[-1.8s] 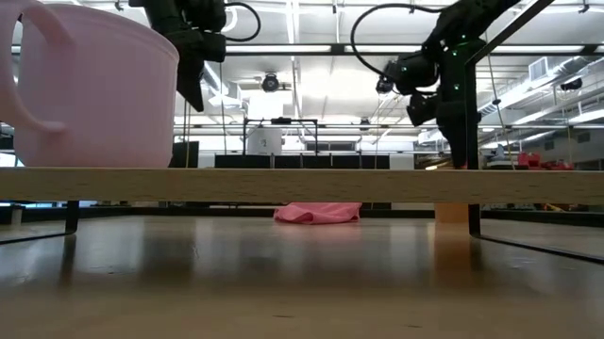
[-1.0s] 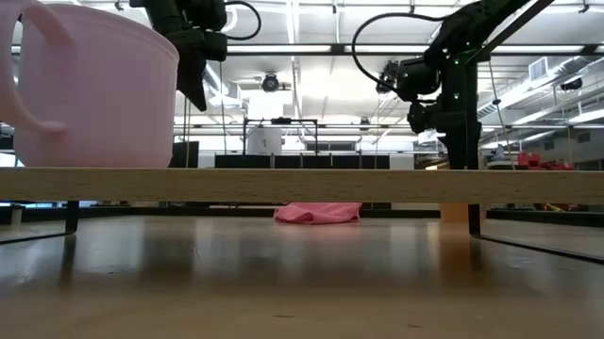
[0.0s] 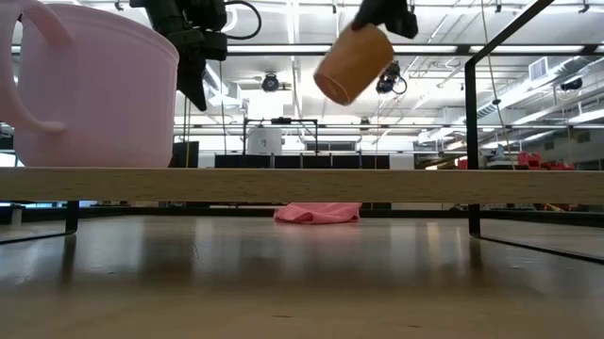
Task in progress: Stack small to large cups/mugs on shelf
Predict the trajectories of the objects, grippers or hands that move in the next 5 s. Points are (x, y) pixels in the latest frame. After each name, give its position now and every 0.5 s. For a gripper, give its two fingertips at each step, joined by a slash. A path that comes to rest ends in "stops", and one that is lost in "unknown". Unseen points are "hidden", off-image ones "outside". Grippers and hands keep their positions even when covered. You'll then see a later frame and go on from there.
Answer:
orange faceted mug: (354, 63) (342, 107) (331, 151) (321, 180) (315, 186) (305, 188) (297, 189) stops
robot's left gripper: (200, 109)/(200, 108) (201, 108)/(201, 108) (206, 103)/(206, 103) (222, 88)/(222, 88) (231, 69)/(231, 68) (232, 68)/(231, 66) (232, 68)/(231, 66) (227, 74)/(226, 73) (237, 108)/(236, 108) (251, 119)/(251, 119) (264, 122)/(263, 122)
robot's right gripper: (356, 28)/(356, 30) (336, 125)/(336, 125) (321, 145)/(321, 146) (314, 150)/(315, 150) (304, 161)/(305, 161) (301, 157)/(302, 158) (292, 152)/(296, 156) (311, 113)/(312, 119) (351, 108)/(350, 109) (345, 142)/(345, 142) (309, 136)/(309, 136)

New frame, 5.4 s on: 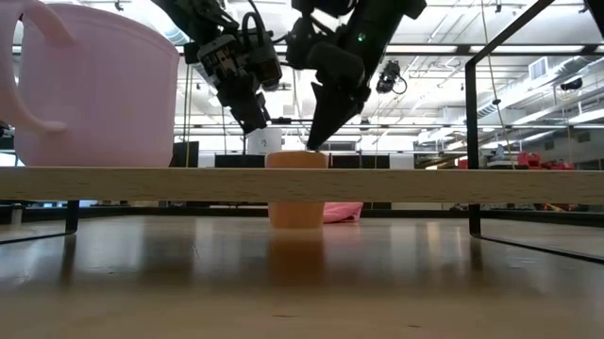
robot's left gripper: (264, 125)/(264, 124) (264, 125)/(263, 124) (257, 131)/(257, 130) (251, 158)/(250, 158) (252, 180)/(252, 180) (256, 178)/(256, 177) (271, 170)/(271, 168) (270, 170)/(270, 169) (256, 148)/(256, 147) (227, 128)/(226, 127) (217, 134)/(217, 133)
robot's right gripper: (314, 146)/(314, 146) (326, 157)/(326, 157) (335, 167)/(335, 167) (339, 167)/(339, 167) (338, 165)/(338, 165) (342, 166)/(342, 166) (343, 166)/(343, 166) (346, 164)/(346, 164) (342, 99)/(343, 99) (334, 80)/(335, 85) (321, 107)/(323, 112)

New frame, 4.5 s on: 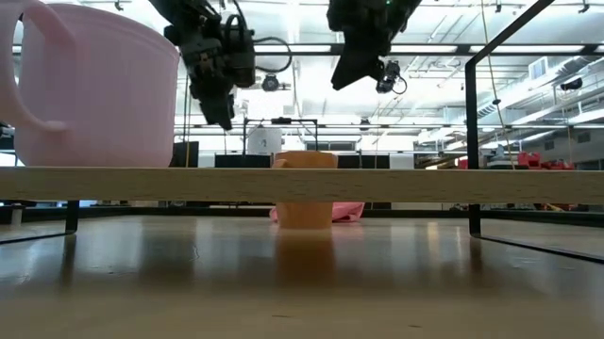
orange faceted mug: (305, 189) (305, 189) (305, 189) (305, 189) (305, 189) (305, 189) (305, 189) (305, 189) (304, 189) (304, 189) (305, 174)
robot's left gripper: (227, 128)/(226, 127) (217, 134)/(217, 133) (197, 159)/(197, 158) (182, 177)/(182, 176) (180, 181)/(180, 180) (183, 181)/(183, 180) (187, 181)/(187, 180) (188, 181)/(188, 180) (190, 181)/(190, 180) stops
robot's right gripper: (334, 80)/(335, 85) (321, 107)/(323, 112) (322, 135)/(323, 140) (313, 147)/(314, 152) (311, 148)/(312, 153) (313, 154)/(315, 159) (309, 145)/(311, 149) (313, 155)/(315, 159) (314, 160)/(316, 164) (310, 166)/(312, 170) (310, 170)/(311, 171)

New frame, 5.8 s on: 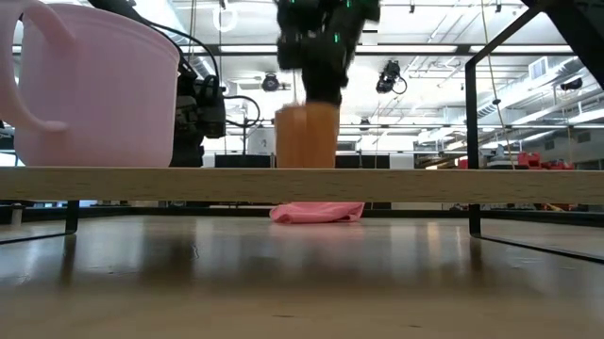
orange faceted mug: (307, 143) (308, 43) (300, 23) (287, 23) (272, 37) (296, 80) (290, 79) stops
robot's left gripper: (195, 180)/(195, 179) (197, 180)/(197, 179) (199, 180)/(199, 179) (204, 178)/(204, 178) (205, 178)/(205, 177) (206, 178)/(205, 177) (205, 178)/(205, 177) (205, 178)/(205, 177) (205, 178)/(205, 177) (203, 177)/(203, 176) (198, 113)/(198, 113)
robot's right gripper: (305, 124)/(305, 124) (308, 18)/(308, 19) outside (295, 6)/(295, 8) (300, 39)/(300, 41) (301, 64)/(301, 66) (300, 67)/(300, 71) (300, 66)/(300, 72) (302, 61)/(301, 77) outside outside

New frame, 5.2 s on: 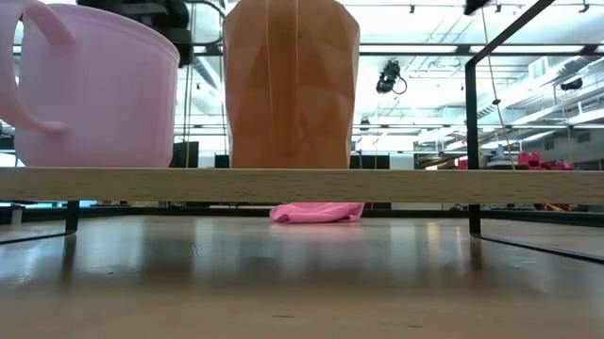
orange faceted mug: (291, 80) (291, 80) (291, 80) (292, 80) (294, 80) (299, 80) (312, 80) (318, 81) stops
large pink mug: (89, 86) (89, 86) (89, 86) (90, 86) (92, 85) (97, 85) (111, 87) (118, 87) stops
wooden shelf with black metal frame: (297, 184) (297, 184) (297, 184) (298, 184) (300, 184) (305, 184) (316, 184) (322, 184) stops
robot's left gripper: (171, 102)/(171, 101) (89, 104)/(89, 104) (18, 86)/(18, 85) outside (5, 62)/(5, 61) (31, 57)/(30, 55) (54, 80)/(53, 78) (65, 76)/(64, 73) (33, 91)/(32, 88) (7, 103)/(7, 102) (53, 118)/(53, 118)
robot's right gripper: (477, 0)/(473, 12) (533, 26)/(529, 35) (556, 12)/(556, 13) (557, 20)/(557, 21) (555, 16)/(555, 17) (565, 13)/(565, 14) outside outside outside outside outside

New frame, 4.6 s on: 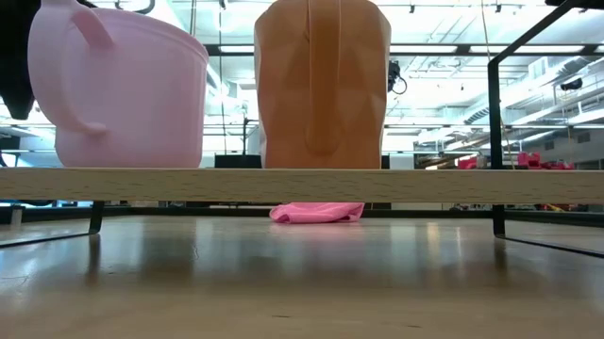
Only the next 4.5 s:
robot's left gripper: (11, 111)/(10, 109) (63, 118)/(63, 118) (93, 124)/(93, 124) (153, 124)/(154, 124) (172, 138)/(173, 137) (153, 142)/(153, 142) (133, 118)/(133, 118) (131, 125)/(133, 123) (143, 117)/(144, 116) (147, 115)/(148, 113)

